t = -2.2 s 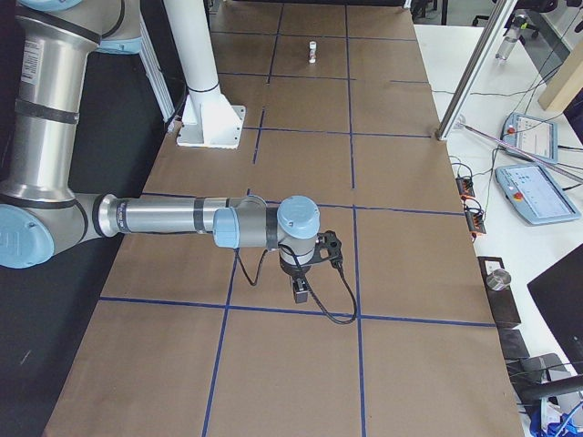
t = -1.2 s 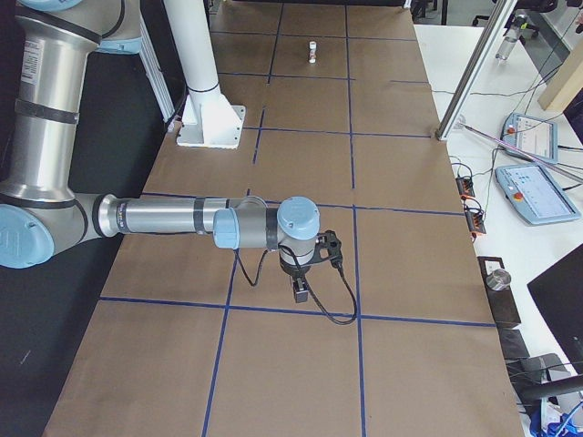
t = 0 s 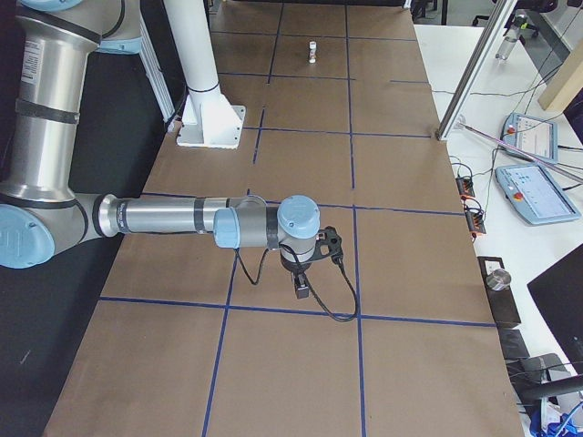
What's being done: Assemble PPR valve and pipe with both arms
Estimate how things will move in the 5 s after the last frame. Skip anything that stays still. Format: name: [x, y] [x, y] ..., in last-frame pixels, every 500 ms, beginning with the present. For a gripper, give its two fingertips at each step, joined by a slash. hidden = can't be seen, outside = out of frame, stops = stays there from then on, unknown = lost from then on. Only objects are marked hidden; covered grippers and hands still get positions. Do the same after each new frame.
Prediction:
white PPR pipe fitting: [312, 52] [312, 52] [312, 52] [312, 52] [312, 52] [312, 52] [313, 52] [313, 53] [315, 61] [317, 77] [313, 101]
robot's left gripper: outside [311, 3]/[307, 8] [314, 21]/[310, 27] [313, 32]/[308, 40] [312, 40]/[307, 48] [313, 44]/[308, 51] [312, 46]/[309, 51] [312, 48]/[310, 51] [316, 49]/[315, 52] [314, 72]/[313, 76] [309, 102]/[309, 106]

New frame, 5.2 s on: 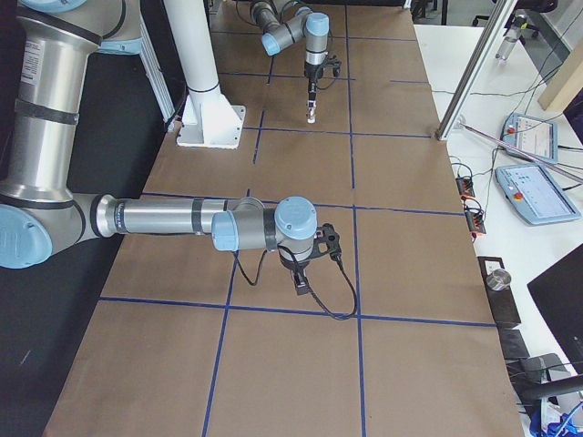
white PPR pipe fitting: [312, 111] [311, 116] [311, 120] [311, 122] [311, 123] [311, 123] [311, 123] [311, 123] [311, 123] [311, 123] hidden
small metal valve: hidden hidden hidden hidden hidden hidden hidden [306, 246] [306, 246] [306, 246] [310, 215]
robot's left gripper: [309, 110]/[309, 114] [308, 115]/[308, 120] [308, 116]/[308, 121] [308, 115]/[308, 121] [309, 110]/[308, 121] [306, 100]/[305, 110] [304, 91]/[303, 99] [304, 87]/[302, 96] stops
robot's right gripper: [291, 257]/[299, 286] [291, 256]/[299, 285] [292, 254]/[301, 283] [292, 254]/[301, 283] [291, 252]/[300, 281] [296, 233]/[304, 260] [304, 221]/[307, 245] [306, 225]/[307, 247] [304, 232]/[305, 254] [303, 236]/[304, 251] [305, 234]/[305, 241]

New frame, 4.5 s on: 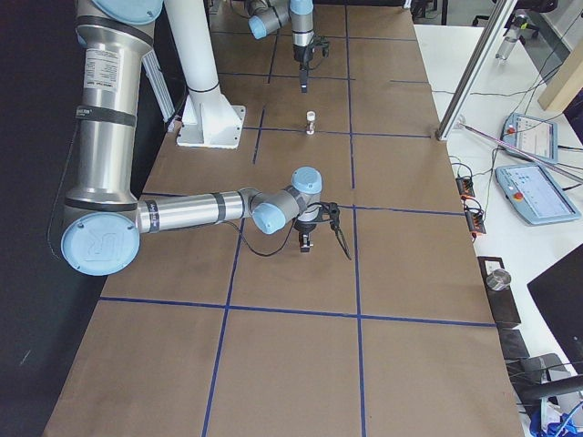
small metal valve: [306, 246] [310, 213] [314, 181] [315, 149] [317, 116] [315, 106] [312, 108] stops
robot's left gripper: [304, 87]/[303, 95] [304, 85]/[303, 94] [301, 76]/[299, 83] [297, 68]/[296, 75] stops
robot's right gripper: [303, 237]/[304, 251] [305, 231]/[305, 238] [312, 177]/[312, 184] [312, 120]/[310, 126] [318, 101]/[315, 106] [314, 102]/[311, 107] [312, 105]/[309, 109] [311, 106]/[308, 111] [311, 108]/[308, 112] [311, 107]/[308, 112] [313, 103]/[307, 114]

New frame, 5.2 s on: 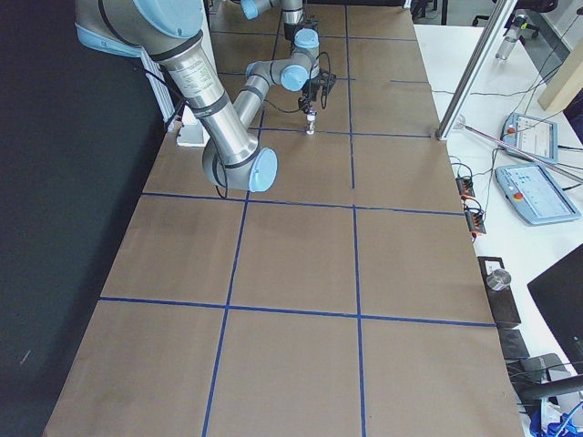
robot's left gripper: [296, 67]/[295, 74] [296, 64]/[294, 72] [301, 49]/[298, 58] [321, 28]/[317, 37] [339, 4]/[332, 13] outside/[327, 1] outside outside outside stops
robot's right gripper: [315, 97]/[306, 111] [315, 96]/[306, 114] [317, 137]/[312, 157] [325, 189]/[326, 212] [334, 247]/[341, 275] [322, 274]/[330, 305] [322, 275]/[330, 306] [318, 278]/[326, 309] [320, 278]/[329, 309] [324, 276]/[332, 307] [326, 275]/[332, 307]

